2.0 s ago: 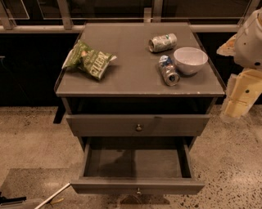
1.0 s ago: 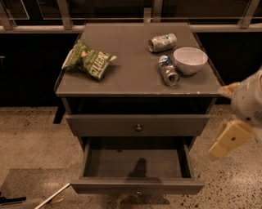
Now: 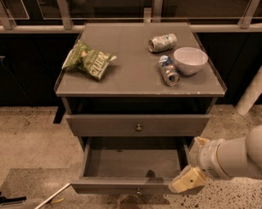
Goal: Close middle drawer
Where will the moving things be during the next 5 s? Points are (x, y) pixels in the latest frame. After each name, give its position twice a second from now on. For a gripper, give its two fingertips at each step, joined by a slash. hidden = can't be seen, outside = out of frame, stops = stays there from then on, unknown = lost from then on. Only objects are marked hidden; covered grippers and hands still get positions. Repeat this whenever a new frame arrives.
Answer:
robot gripper: (171, 188)/(195, 139) (165, 187)/(191, 147) (170, 175)/(184, 154) (173, 169)/(177, 164) (169, 177)/(172, 173) (165, 183)/(167, 180) (163, 186)/(165, 183) (161, 188)/(163, 185) (160, 192)/(163, 189) (160, 196)/(163, 194) (160, 197)/(163, 195)

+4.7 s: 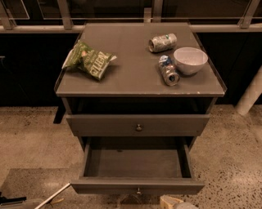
grey wooden drawer with metal knob: (137, 168) (137, 168) (137, 167) (137, 164) (137, 161) (137, 156) (137, 152) (137, 152) (137, 152) (137, 151) (137, 149)
robot gripper: (160, 198)/(163, 196) (161, 196)/(164, 194) (161, 190)/(163, 188) (162, 186)/(164, 184) (161, 181)/(164, 179) (161, 176)/(163, 175) (160, 172)/(163, 170) (159, 171)/(162, 169) (162, 169)/(164, 167) (167, 163)/(169, 161) (170, 159)/(172, 157)

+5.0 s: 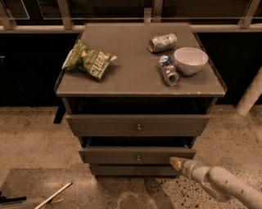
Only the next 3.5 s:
robot gripper: (170, 159)/(172, 157) (171, 155)/(173, 154) (172, 154)/(174, 152) (172, 155)/(174, 154) (171, 159)/(173, 158) (169, 162)/(172, 160) (167, 162)/(175, 161) (162, 163)/(183, 161)

